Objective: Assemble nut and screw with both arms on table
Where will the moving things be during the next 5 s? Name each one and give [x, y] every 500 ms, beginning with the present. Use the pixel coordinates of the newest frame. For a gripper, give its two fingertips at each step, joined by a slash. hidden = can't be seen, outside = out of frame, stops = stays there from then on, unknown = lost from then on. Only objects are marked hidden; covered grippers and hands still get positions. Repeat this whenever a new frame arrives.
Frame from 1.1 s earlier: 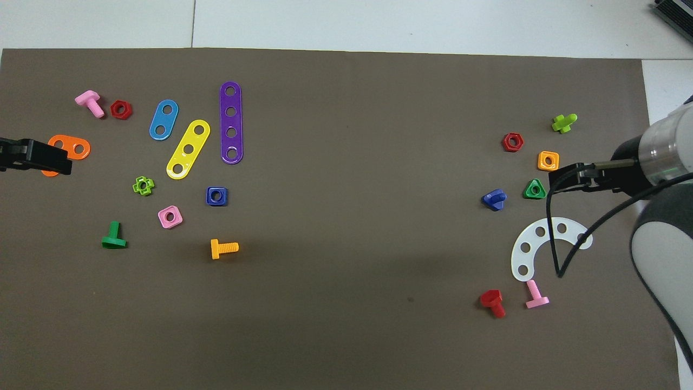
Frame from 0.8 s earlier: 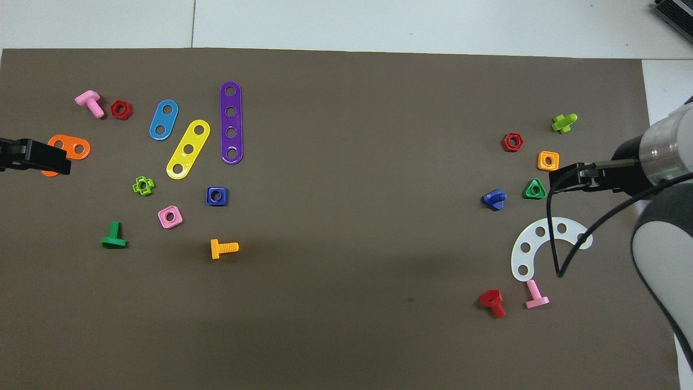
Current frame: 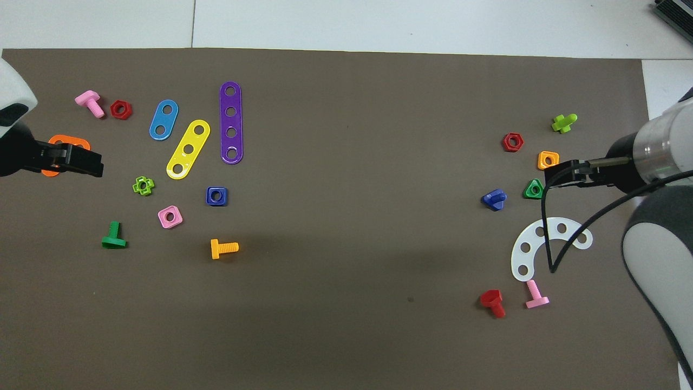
blue square nut: [217, 196] [217, 196] [217, 196] [217, 196] [217, 196] [216, 195] [210, 187] [195, 159] [198, 154] [230, 154] [266, 156]
blue screw with triangular head: [494, 199] [494, 199] [494, 199] [494, 199] [494, 199] [493, 199] [481, 198] [427, 198] [405, 200] hidden hidden
robot's left gripper: [105, 167]/[48, 164] [170, 159]/[124, 157] [209, 176]/[171, 176] [226, 184]/[193, 186] [230, 189]/[199, 188] [223, 193]/[204, 192] [219, 182]/[201, 181] [203, 152]/[183, 151] [208, 143]/[188, 143] [242, 147]/[222, 148] [276, 148]/[256, 150]
robot's right gripper: [604, 178]/[549, 181] [577, 182]/[528, 184] [549, 180]/[510, 182] [521, 189]/[489, 190] [511, 198]/[485, 200] [507, 194]/[487, 196] [489, 192]/[482, 193] [427, 191]/[419, 191] [389, 196]/[381, 195] [375, 200]/[367, 200] [381, 205]/[363, 203]

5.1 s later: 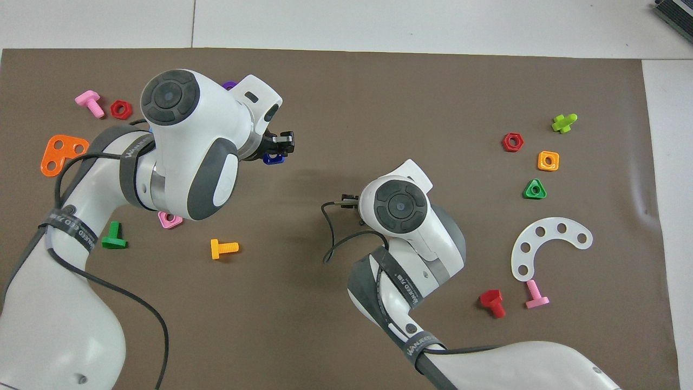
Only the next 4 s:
blue square nut: [274, 156] [319, 162] [352, 181] [366, 198] hidden hidden [368, 211] stops
robot's left gripper: [284, 149]/[264, 151] [336, 157]/[316, 159] [371, 184]/[351, 185] [376, 198]/[356, 198] [376, 209]/[357, 208] [382, 200]/[349, 199] [303, 144]/[258, 149] [109, 156]/[56, 162] [44, 191]/outside
robot's right gripper: [386, 203]/[361, 201] [451, 182]/[410, 172] [546, 176]/[499, 165] [609, 174]/[557, 170] [633, 174]/[578, 169] [628, 177]/[574, 173] [626, 178]/[572, 176] [622, 178]/[569, 176] [620, 179]/[567, 177]

